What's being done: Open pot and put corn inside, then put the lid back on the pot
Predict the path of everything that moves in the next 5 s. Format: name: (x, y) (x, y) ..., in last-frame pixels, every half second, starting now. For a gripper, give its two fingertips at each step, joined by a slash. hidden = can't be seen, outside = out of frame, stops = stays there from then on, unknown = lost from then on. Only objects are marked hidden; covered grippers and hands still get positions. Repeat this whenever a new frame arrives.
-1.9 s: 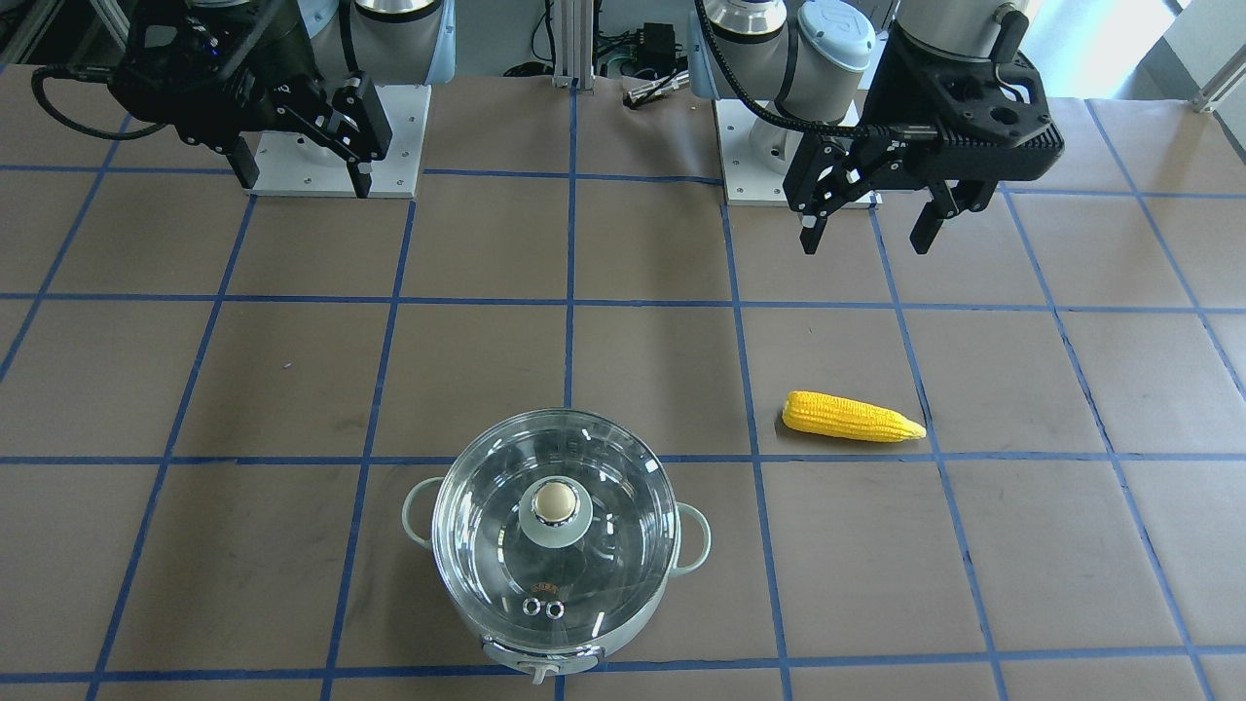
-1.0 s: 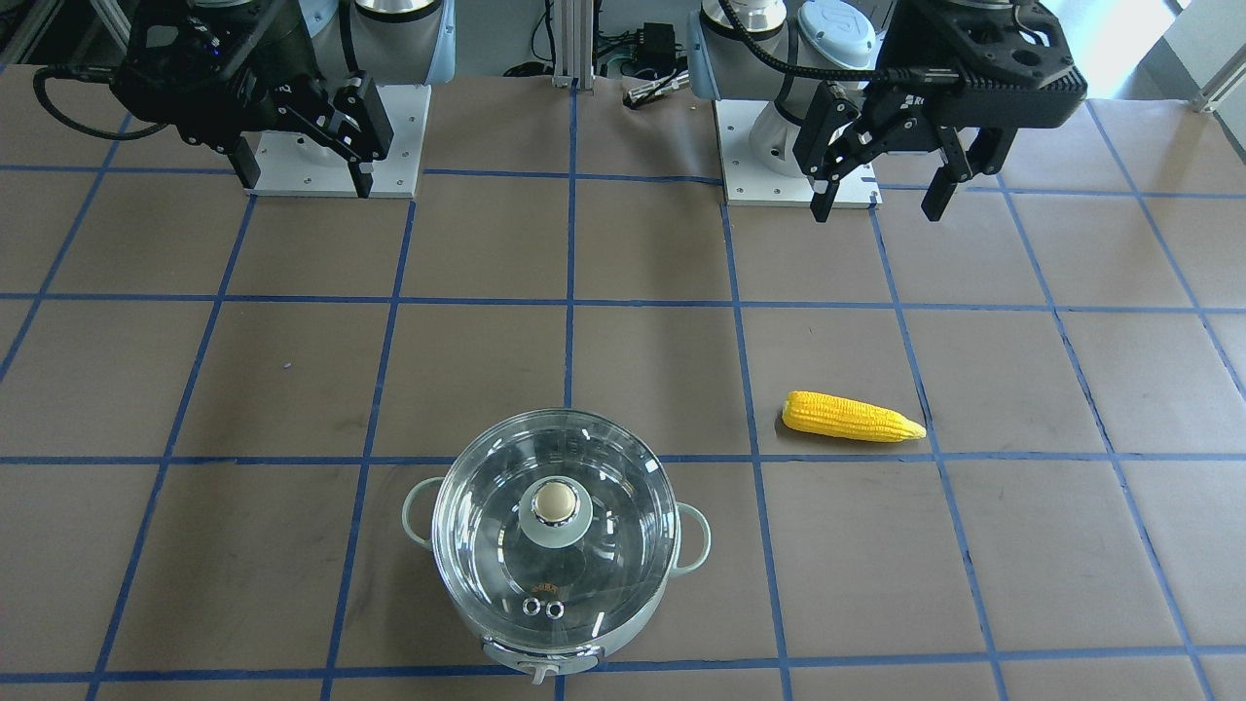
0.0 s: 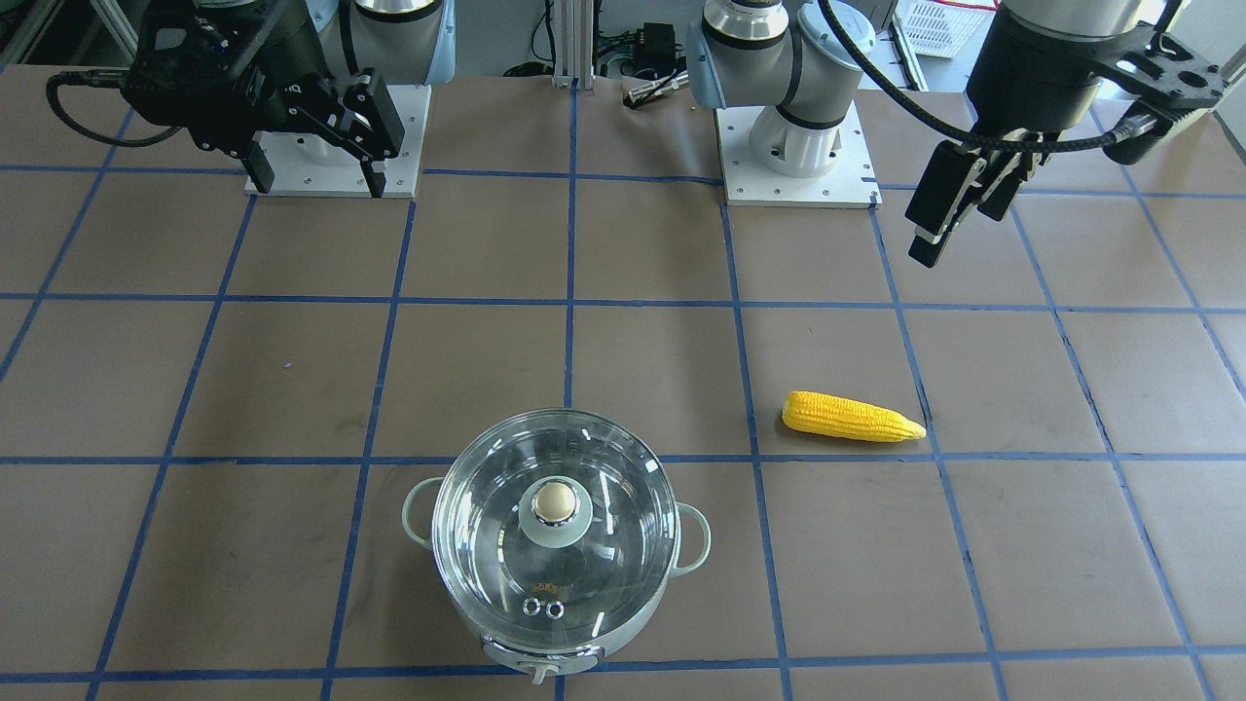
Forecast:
robot's left gripper: (985, 218)/(920, 259) (961, 232)/(924, 290) (936, 248)/(912, 311) (948, 262)/(932, 329) (952, 283)/(947, 353) (927, 322)/(925, 389) (906, 348)/(906, 413) (877, 372)/(878, 433) (865, 384)/(869, 444) stops

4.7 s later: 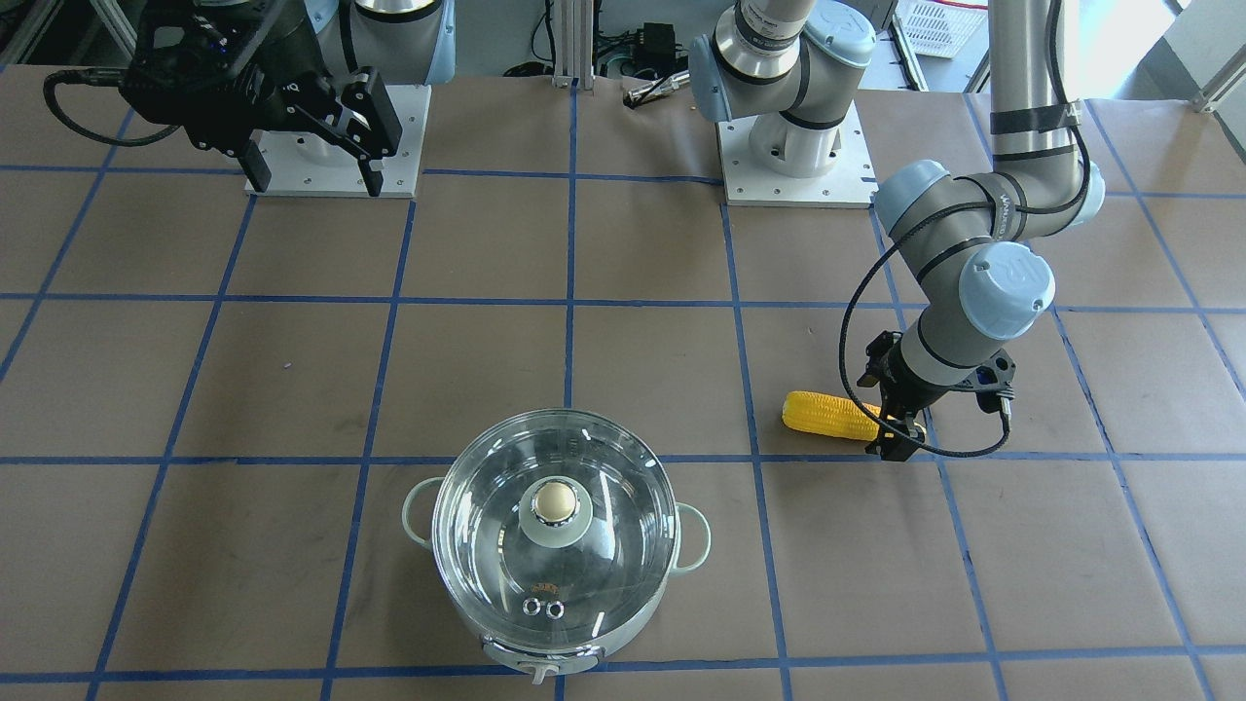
yellow corn cob: (851, 417) (851, 417) (851, 417) (851, 417) (851, 417) (848, 413) (845, 409) (841, 405) (858, 401) (865, 400) (871, 398)
robot's left gripper: (862, 389)/(871, 450) (859, 389)/(869, 450) (857, 391)/(866, 449) (852, 395)/(859, 446) (849, 399)/(854, 442) (843, 405)/(847, 436) (843, 409)/(845, 429) (839, 402)/(841, 420) (854, 394)/(856, 413) (865, 390)/(867, 410) (867, 389)/(869, 408)
robot's right gripper: (376, 198)/(272, 191) (377, 198)/(273, 191) (377, 198)/(273, 191) (376, 197)/(272, 191) (376, 199)/(272, 193) (415, 310)/(309, 300) (574, 478)/(477, 461) (589, 537)/(498, 521) (583, 541)/(502, 526) (581, 538)/(510, 524) (574, 537)/(522, 527)

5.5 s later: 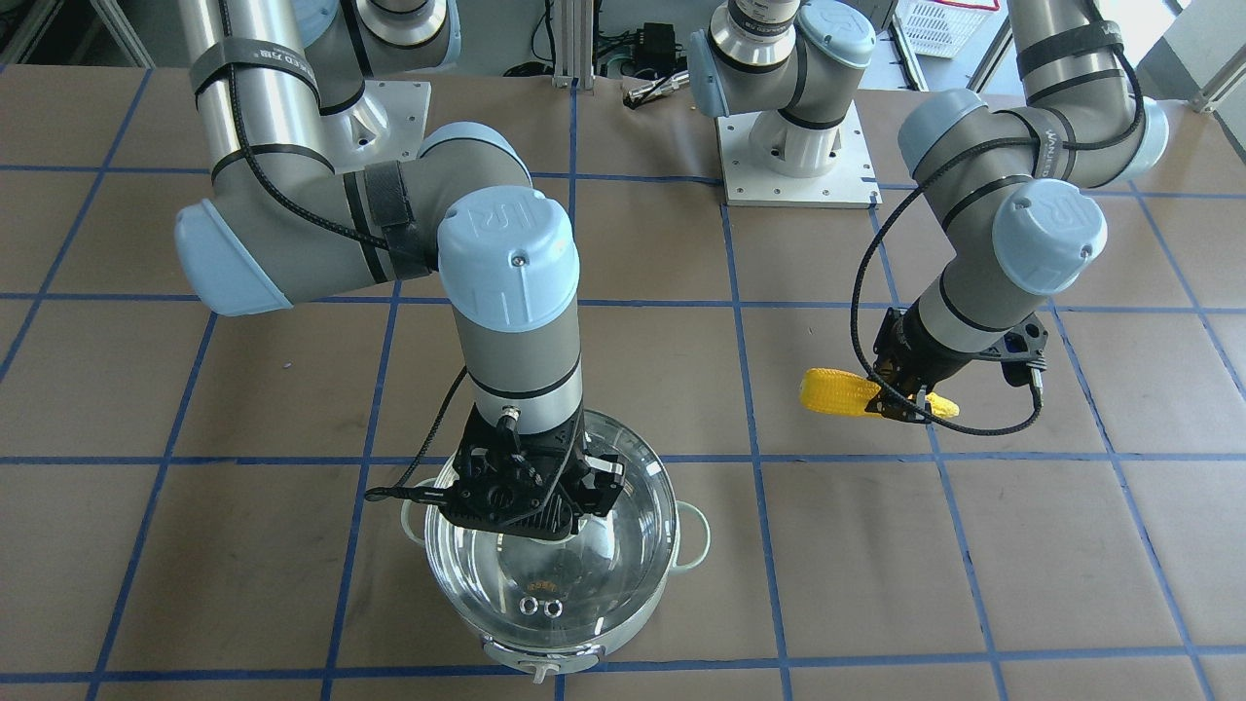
yellow corn cob: (876, 397) (867, 394) (801, 408) (709, 429) (643, 457) (588, 486) (579, 507) (575, 515) (571, 519) (562, 528) (555, 563)
glass pot lid with knob: (549, 520) (501, 450) (425, 339) (372, 246) (362, 232) stops
robot's left gripper: (870, 389)/(873, 409) (864, 387)/(867, 408) (818, 390)/(821, 412) (699, 421)/(702, 444) (621, 455)/(623, 480) (584, 474)/(587, 499) (577, 494)/(579, 518) (570, 509)/(573, 536) (566, 508)/(569, 537) (559, 504)/(563, 544) (555, 492)/(562, 578)
robot's right gripper: (571, 534)/(523, 526) (524, 445)/(470, 441) (409, 278)/(353, 274) (387, 225)/(332, 223) stops

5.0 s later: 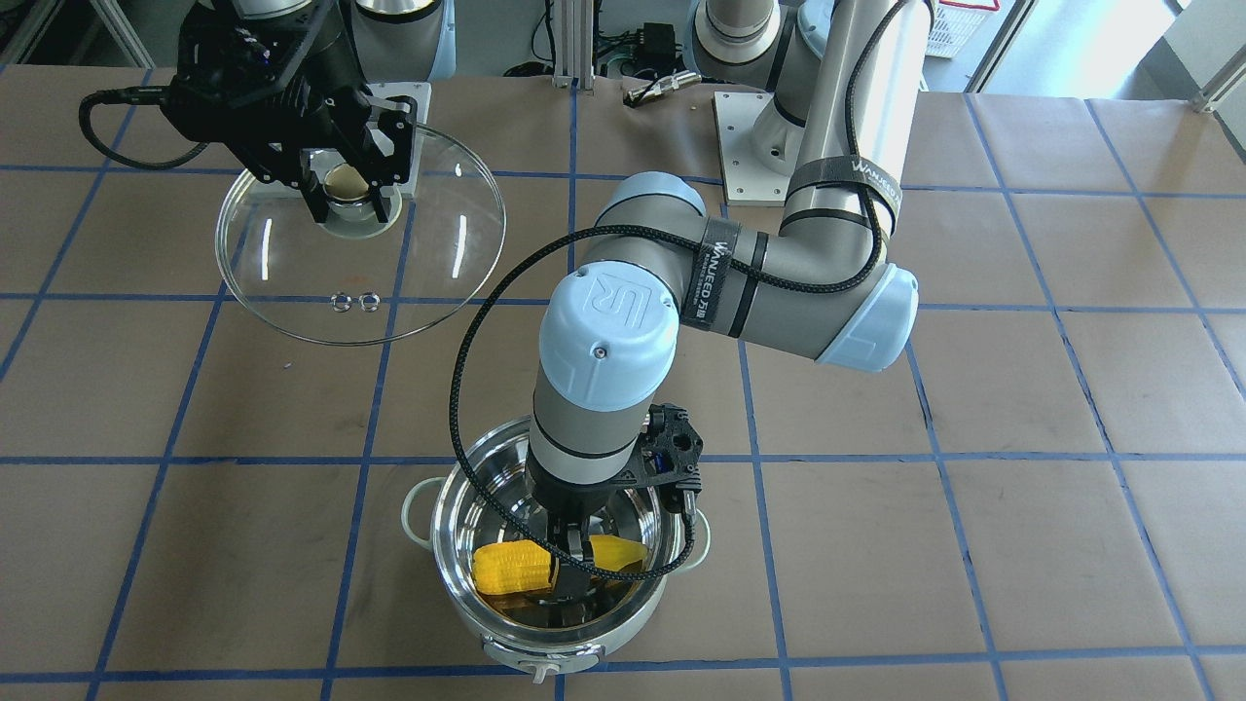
glass pot lid with knob: (360, 232) (357, 236) (375, 327) (409, 404) (473, 453) (537, 503) (558, 521) stops
robot's left gripper: (555, 492)/(562, 578) (568, 480)/(556, 569) (653, 463)/(597, 536) (845, 428)/(750, 465) (958, 306)/(840, 313) (909, 240)/(801, 241) (890, 261)/(789, 257) (898, 264)/(797, 261) stops
robot's right gripper: (385, 224)/(330, 223) (380, 225)/(325, 224) (372, 274)/(315, 272) (480, 438)/(423, 435) (577, 498)/(525, 492) (584, 531)/(534, 524) (573, 533)/(525, 525) stops

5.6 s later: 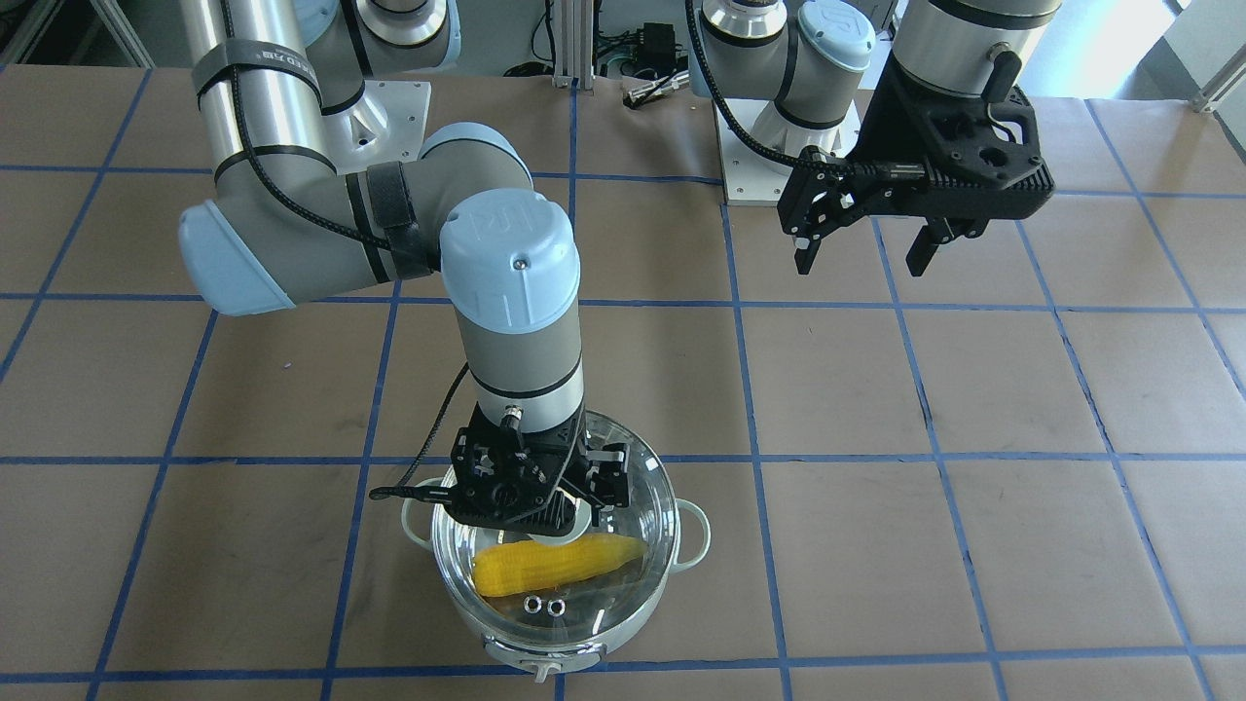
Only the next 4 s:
robot's right gripper: (587, 527)/(510, 516) (475, 390)/(371, 381) (376, 224)/(271, 212) (374, 212)/(269, 202) stops

